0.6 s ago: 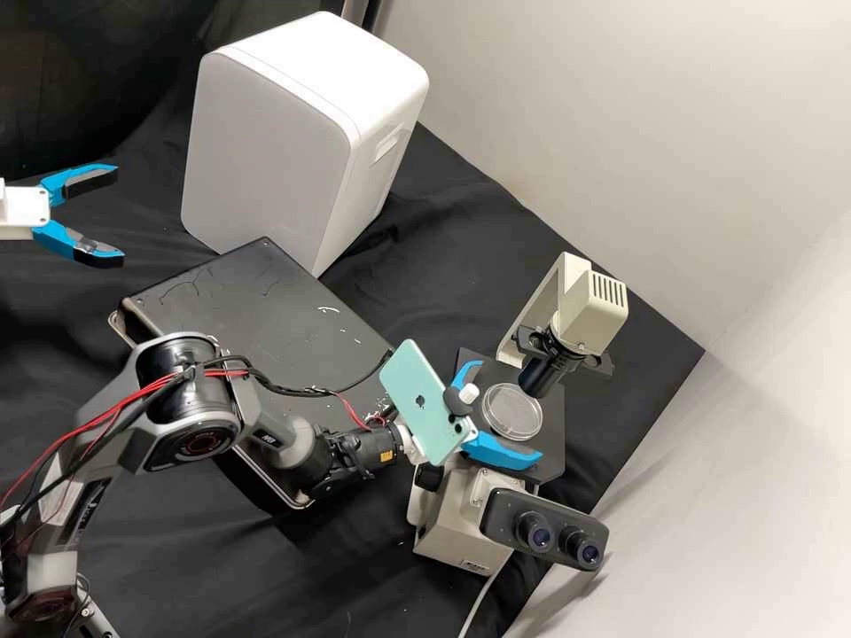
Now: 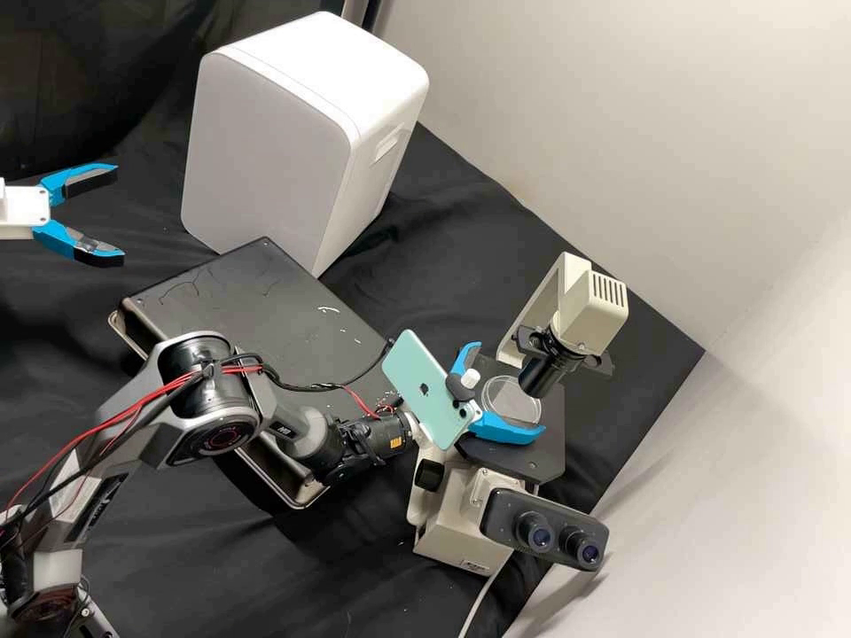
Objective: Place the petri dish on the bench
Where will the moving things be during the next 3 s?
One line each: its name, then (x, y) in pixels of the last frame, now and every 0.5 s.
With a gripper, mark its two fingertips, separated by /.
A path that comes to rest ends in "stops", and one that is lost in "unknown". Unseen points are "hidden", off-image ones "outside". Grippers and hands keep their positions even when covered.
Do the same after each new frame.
right gripper: (480, 344)/(545, 429) (480, 343)/(545, 428) (481, 342)/(545, 425) (482, 343)/(545, 421) (486, 344)/(544, 415) (493, 348)/(540, 408) (497, 351)/(539, 405)

